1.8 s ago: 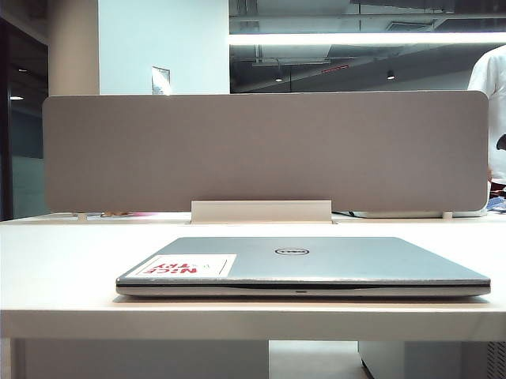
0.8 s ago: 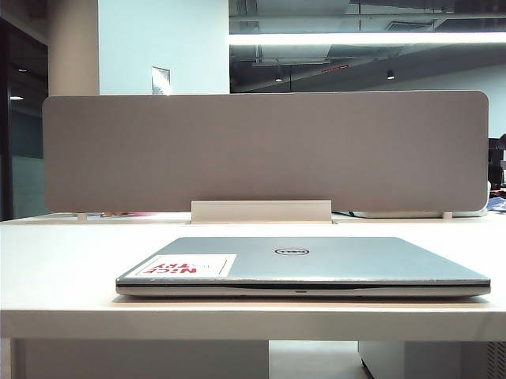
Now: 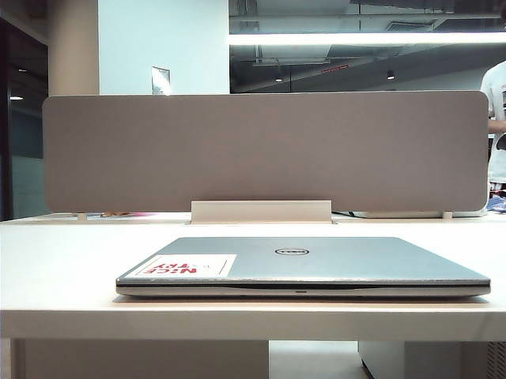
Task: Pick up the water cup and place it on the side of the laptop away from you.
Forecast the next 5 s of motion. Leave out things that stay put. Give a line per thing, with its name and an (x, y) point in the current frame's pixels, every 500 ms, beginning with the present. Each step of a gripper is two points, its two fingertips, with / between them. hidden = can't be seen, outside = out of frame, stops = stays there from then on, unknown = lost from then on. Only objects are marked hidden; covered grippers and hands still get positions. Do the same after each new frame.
clear cup with handle: hidden (504, 203) (444, 179) (371, 145) (330, 170) (314, 183) (301, 199) (299, 208) stops
robot's right gripper: outside outside (481, 164)/(483, 164) (394, 129)/(395, 130) (354, 159)/(356, 159) (339, 177)/(340, 177) (324, 187)/(325, 187) (324, 199)/(325, 199) (322, 201)/(326, 201) (322, 205)/(327, 205) (322, 201)/(329, 201)

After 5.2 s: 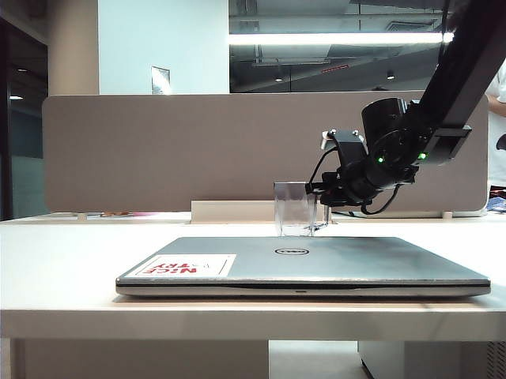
robot's right gripper: (322, 201)/(329, 201) (329, 195)/(336, 195) (328, 213)/(335, 212) (340, 204)/(345, 203) (400, 157)/(401, 157) (474, 121)/(474, 121) (497, 118)/(497, 118) outside outside outside outside

